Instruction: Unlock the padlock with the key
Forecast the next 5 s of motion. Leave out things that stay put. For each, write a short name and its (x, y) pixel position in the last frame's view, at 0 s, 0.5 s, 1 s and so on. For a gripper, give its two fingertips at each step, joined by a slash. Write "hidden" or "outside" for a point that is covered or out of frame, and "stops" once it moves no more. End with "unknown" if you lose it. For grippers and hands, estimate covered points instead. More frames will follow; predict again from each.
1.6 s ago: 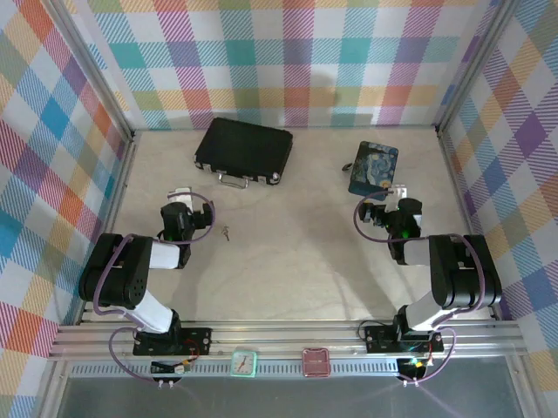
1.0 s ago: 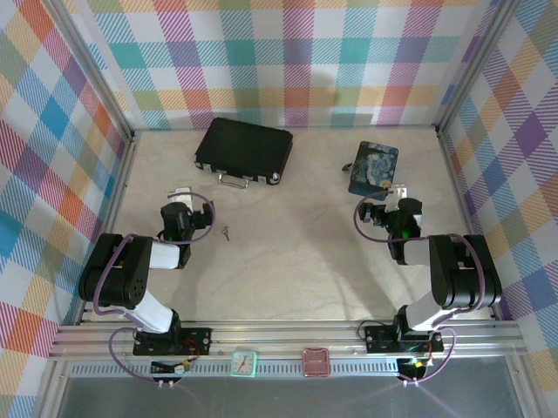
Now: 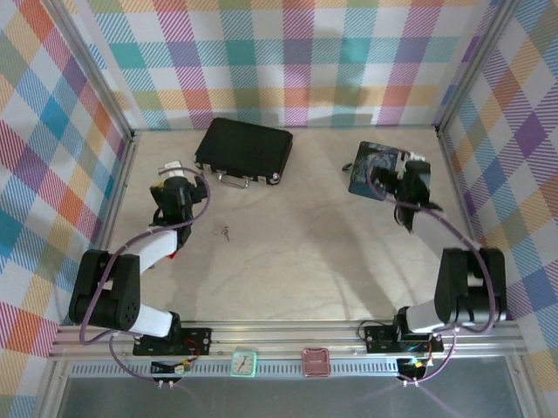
blue Starry Night tin box: (373, 171) (370, 171) (366, 172) (333, 202) (330, 219) (328, 219) (319, 218) (317, 219) (311, 210) (307, 204) (307, 204)
small black padlock: (347, 167) (344, 168) (340, 169) (311, 198) (300, 224) (300, 226) (300, 239) (301, 240) (305, 234) (308, 229) (308, 229)
robot's left gripper: (164, 184)/(194, 176) (195, 186)/(221, 176) (205, 194)/(228, 182) (219, 188)/(240, 177) (288, 231)/(288, 231) (310, 242)/(311, 242) (312, 249)/(323, 248) (257, 213)/(280, 207) (281, 213)/(300, 208) (237, 206)/(262, 200) (211, 223)/(223, 221)
robot's right gripper: (380, 171)/(409, 178) (389, 150)/(414, 162) (369, 166)/(386, 173) (335, 207)/(351, 209) (333, 208)/(356, 213) (324, 202)/(345, 207) (309, 185)/(332, 188) (332, 217)/(357, 224) (317, 198)/(338, 209) (318, 184)/(341, 191) (332, 191)/(359, 195)

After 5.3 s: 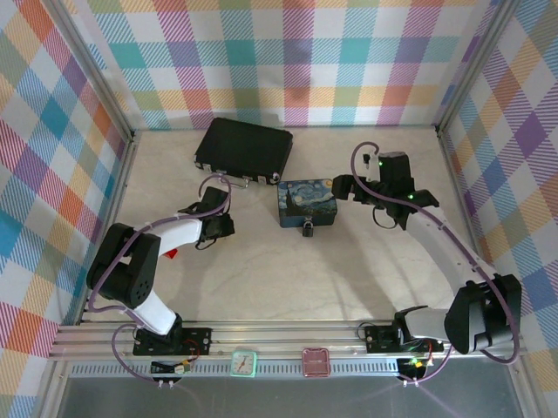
small metal keys on ring: (226, 233) (252, 249) hidden hidden hidden (258, 257) hidden (308, 226) (304, 217) (300, 209) (300, 210)
robot's left gripper: (219, 228)/(227, 227) (255, 244)/(261, 244) (209, 212)/(221, 206) (199, 218)/(210, 210) (194, 218)/(208, 207) (188, 218)/(202, 207) (219, 216)/(230, 206) (268, 222)/(278, 214) (286, 222)/(293, 212) (293, 211)/(296, 200) (295, 208)/(298, 201)
robot's right gripper: (336, 186)/(363, 189) (326, 201)/(352, 202) (279, 235)/(293, 231) (257, 256)/(268, 248) (251, 257)/(263, 245) (251, 247)/(253, 246) (282, 235)/(282, 235) (302, 221)/(303, 221) (310, 207)/(310, 207) (303, 200)/(303, 201) (303, 201)/(304, 201)

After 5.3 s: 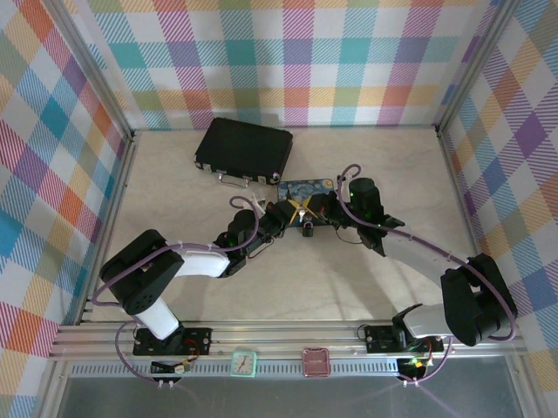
small metal keys on ring: (302, 212) (305, 213) (309, 214) (310, 214) (310, 214) (312, 214) (326, 215) (340, 216) (350, 217) (352, 217) (351, 222)
robot's left gripper: (298, 205)/(298, 205) (298, 200)/(298, 200) (309, 196)/(310, 196) (313, 199)/(313, 199) (312, 200)/(313, 200) (311, 199)/(312, 199) (252, 190)/(268, 184) (281, 228)/(300, 226) (298, 229)/(317, 229) (305, 224)/(317, 224) (312, 222)/(315, 222)
robot's right gripper: (305, 204)/(305, 204) (310, 193)/(318, 197) (315, 211)/(319, 209) (314, 212)/(315, 210) (312, 208)/(313, 207) (310, 206)/(311, 206) (321, 208)/(321, 207) (344, 210)/(345, 210) (354, 220)/(355, 220) stops

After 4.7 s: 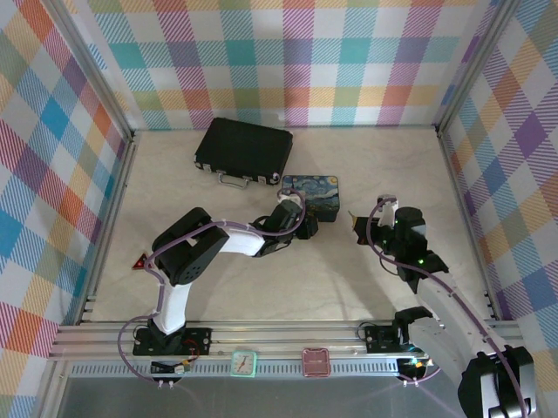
blue Starry Night tin box: (310, 199) (308, 198) (308, 194) (309, 190) (310, 186) (310, 186) (310, 185) (310, 184) stops
small metal keys on ring: (352, 217) (350, 225) (345, 229) (341, 233) (336, 235) (331, 229) (330, 225) (330, 223) (332, 221) stops
robot's left gripper: (306, 223)/(315, 223) (313, 222)/(316, 222) (316, 223)/(318, 222) (319, 215)/(321, 214) (321, 210)/(323, 209) (321, 211)/(322, 210) (322, 210)/(323, 208) (322, 209)/(323, 207) (322, 208)/(323, 207) (327, 204)/(328, 203) (330, 204)/(331, 203)
robot's right gripper: (356, 219)/(357, 219) (354, 225)/(355, 225) (348, 237)/(348, 237) (340, 233)/(340, 233) (338, 232)/(339, 233) (334, 228)/(334, 228) (332, 225)/(333, 225) (332, 222)/(332, 222) (331, 220)/(331, 221) (334, 216)/(335, 217) (337, 218)/(337, 218)

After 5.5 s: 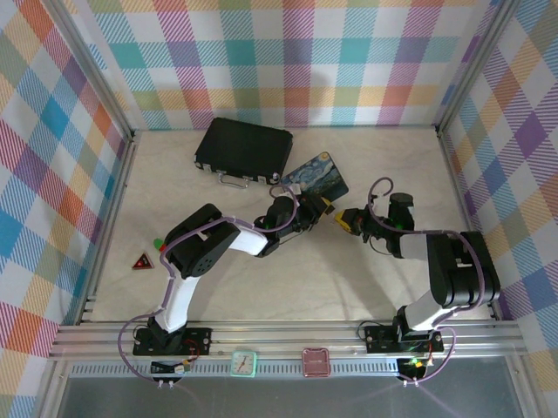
blue Starry Night tin box: (315, 182) (318, 183) (313, 181) (316, 182) (324, 183) stops
small black padlock: (328, 207) (331, 209) (327, 207) (330, 208) (337, 209) (339, 208) (339, 209) (341, 211) (340, 210) (340, 209) (339, 206)
small metal keys on ring: (336, 217) (336, 216) (332, 214) (336, 216) (344, 217) (346, 216) (346, 217) (348, 219) (346, 218) stops
robot's left gripper: (329, 206)/(330, 205) (332, 208)/(332, 206) (327, 207)/(328, 205) (328, 207)/(329, 205) (339, 206)/(341, 204) (340, 207)/(341, 205) (339, 208)/(341, 206) (342, 210)/(343, 209) (343, 209)/(344, 207) (342, 208)/(343, 206) (339, 203)/(340, 202)
robot's right gripper: (337, 216)/(337, 217) (339, 215)/(339, 215) (334, 211)/(335, 212) (335, 211)/(336, 214) (353, 203)/(356, 211) (348, 215)/(351, 220) (348, 213)/(351, 219) (347, 213)/(351, 218) (343, 219)/(345, 223) (346, 218)/(346, 219) (344, 213)/(344, 213)

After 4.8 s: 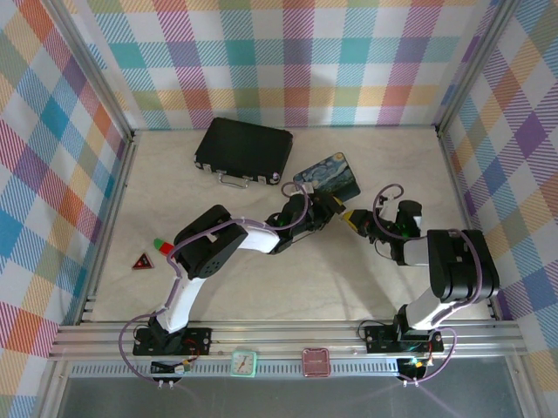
blue Starry Night tin box: (327, 181) (327, 179) (326, 177) (324, 175) (324, 176) (327, 181) (332, 187) (336, 190) stops
small black padlock: (339, 207) (338, 205) (336, 202) (333, 200) (331, 201) (331, 206) (332, 214) (332, 219) (331, 219) hidden hidden
small metal keys on ring: (344, 216) (342, 213) (340, 211) (338, 209) (336, 211) (335, 218) (335, 226) (330, 232) (328, 233) (329, 234) hidden
robot's left gripper: (340, 206)/(341, 204) (339, 203)/(340, 202) (340, 204)/(341, 203) (340, 207)/(341, 205) (329, 193)/(329, 192) (329, 200)/(330, 199) (334, 215)/(335, 214) (322, 221)/(327, 214) (299, 215)/(303, 207) (288, 209)/(292, 201) (288, 212)/(291, 204)
robot's right gripper: (345, 216)/(345, 216) (345, 213)/(345, 214) (345, 212)/(345, 213) (343, 215)/(343, 215) (331, 201)/(331, 202) (333, 206)/(330, 215) (345, 205)/(350, 217) (342, 220)/(355, 227) (317, 224)/(333, 223) (322, 225)/(335, 223) (322, 227)/(332, 225)

